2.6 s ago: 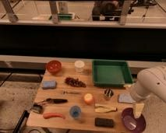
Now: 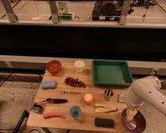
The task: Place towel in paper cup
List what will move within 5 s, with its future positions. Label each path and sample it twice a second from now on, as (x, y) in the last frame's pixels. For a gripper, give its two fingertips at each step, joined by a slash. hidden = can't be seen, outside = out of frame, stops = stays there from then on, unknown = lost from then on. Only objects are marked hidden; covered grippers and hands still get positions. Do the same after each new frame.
robot's right gripper: (129, 118)/(120, 98) (128, 117)/(120, 97) (136, 111)/(128, 92) (136, 106)/(130, 87) (132, 105)/(125, 87) (129, 104)/(123, 86) (129, 105)/(122, 88) (130, 107)/(123, 90) (129, 108)/(122, 91) (129, 105)/(122, 89) (128, 102)/(121, 87)

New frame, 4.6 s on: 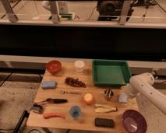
light blue towel: (127, 98) (126, 98) (125, 98) (123, 97) (121, 93) (119, 89) (117, 86) (113, 84) (109, 81) (106, 79) (102, 76)
robot's right gripper: (129, 104)/(122, 88) (128, 102)/(121, 87) (128, 100)/(123, 90) (126, 96)/(125, 94) (130, 95)/(129, 94) (129, 90)/(128, 89) (115, 84)/(114, 82) (101, 84)/(97, 76) (99, 76)/(99, 75) (97, 73)/(96, 72) (95, 70)/(95, 69)

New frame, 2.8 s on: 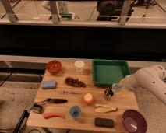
light blue towel: (118, 87) (114, 85) (111, 82) (107, 80) (104, 77) (100, 75) (97, 73) (93, 70) (89, 68) (86, 65) (82, 63)
robot's right gripper: (121, 86)/(120, 84) (106, 83)/(103, 77) (99, 79)/(97, 76) (97, 75)/(97, 74) (96, 71)/(96, 70) (95, 68)/(94, 67) (92, 66)/(92, 65) (91, 65)/(90, 64) (89, 63)/(88, 62) (86, 62)/(86, 61) (85, 61)/(85, 60)

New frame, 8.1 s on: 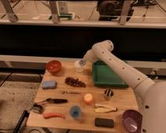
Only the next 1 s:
light blue towel: (83, 63) (80, 62) (78, 62)
robot's right gripper: (85, 60)/(85, 59) (81, 59)/(80, 59) (80, 59)/(80, 59)

